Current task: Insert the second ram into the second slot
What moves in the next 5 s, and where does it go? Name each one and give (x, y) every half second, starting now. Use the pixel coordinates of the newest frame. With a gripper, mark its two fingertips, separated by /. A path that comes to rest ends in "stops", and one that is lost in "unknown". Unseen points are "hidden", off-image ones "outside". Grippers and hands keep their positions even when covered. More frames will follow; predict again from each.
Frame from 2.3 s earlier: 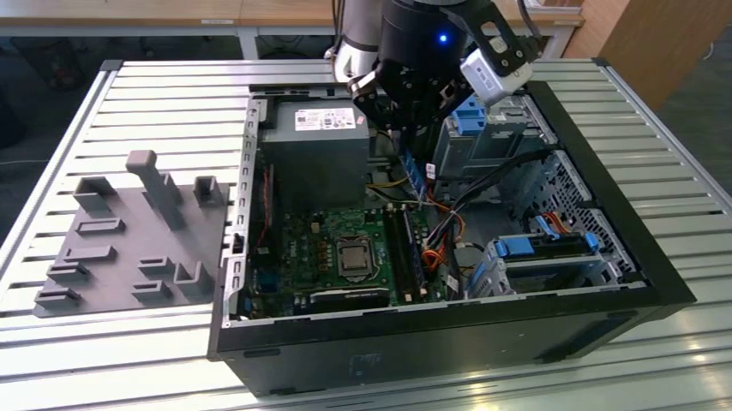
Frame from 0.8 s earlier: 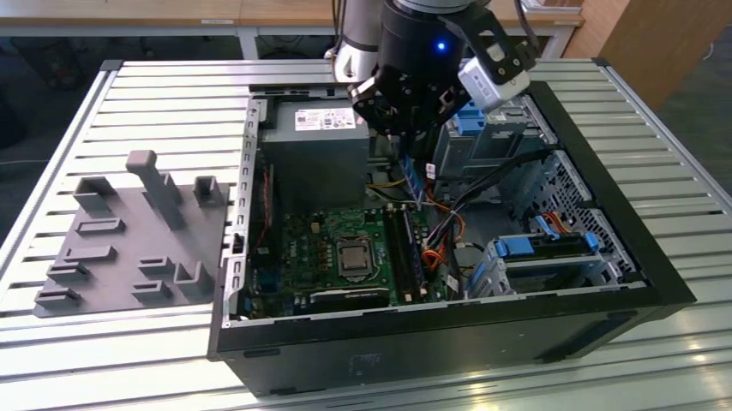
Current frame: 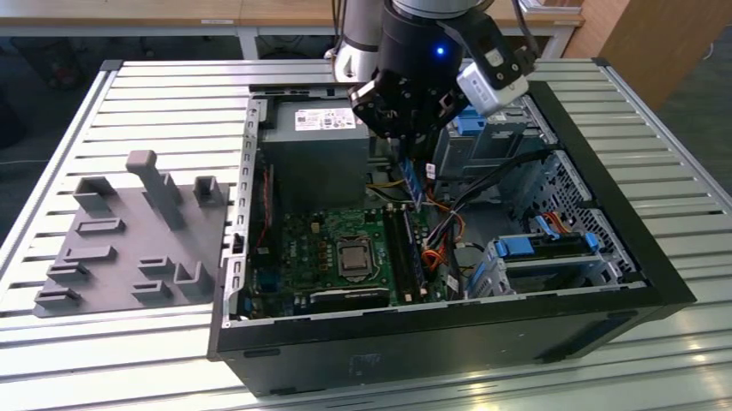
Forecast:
blue RAM stick: (409, 177) (409, 178) (409, 179) (409, 180) (409, 181) (408, 183) (408, 185) (407, 187) (407, 190) (407, 194) (407, 197)
gripper: (406, 156)/(403, 156) (406, 157)/(403, 157) (406, 158)/(402, 158) (406, 159)/(402, 159) (405, 160)/(402, 161) (405, 162)/(402, 162) (405, 163)/(402, 163) (405, 165)/(402, 165) (404, 168)/(401, 168) (404, 172)/(402, 173) (404, 175)/(401, 176)

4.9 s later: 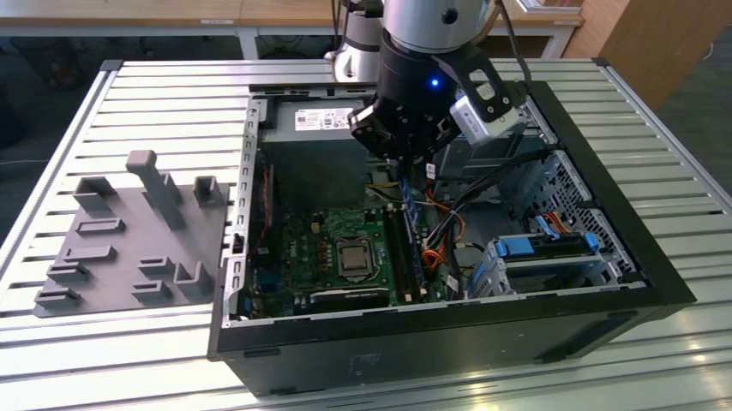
blue RAM stick: (407, 196) (407, 199) (407, 202) (406, 204) (406, 206) (405, 215) (404, 228) stops
gripper: (404, 175)/(401, 175) (404, 177)/(401, 178) (404, 180)/(401, 180) (403, 182)/(400, 182) (403, 184)/(400, 185) (402, 189)/(399, 189) (398, 206)/(396, 206) stops

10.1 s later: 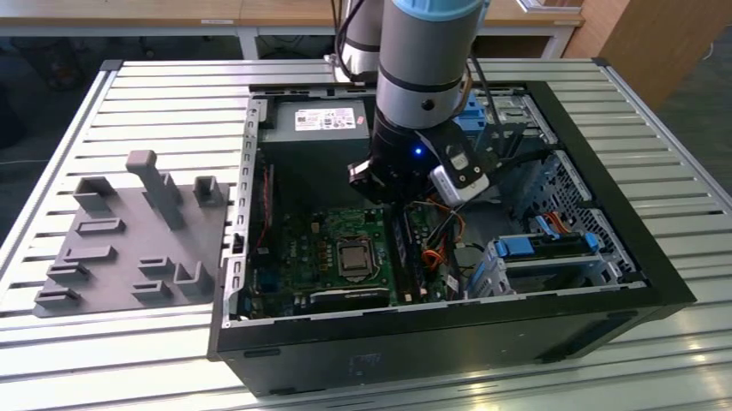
gripper: (398, 216)/(395, 216) (398, 217)/(395, 217) (399, 220)/(396, 220) (400, 221)/(397, 221) (400, 223)/(397, 223) (400, 225)/(397, 225) (400, 228)/(397, 228) stops

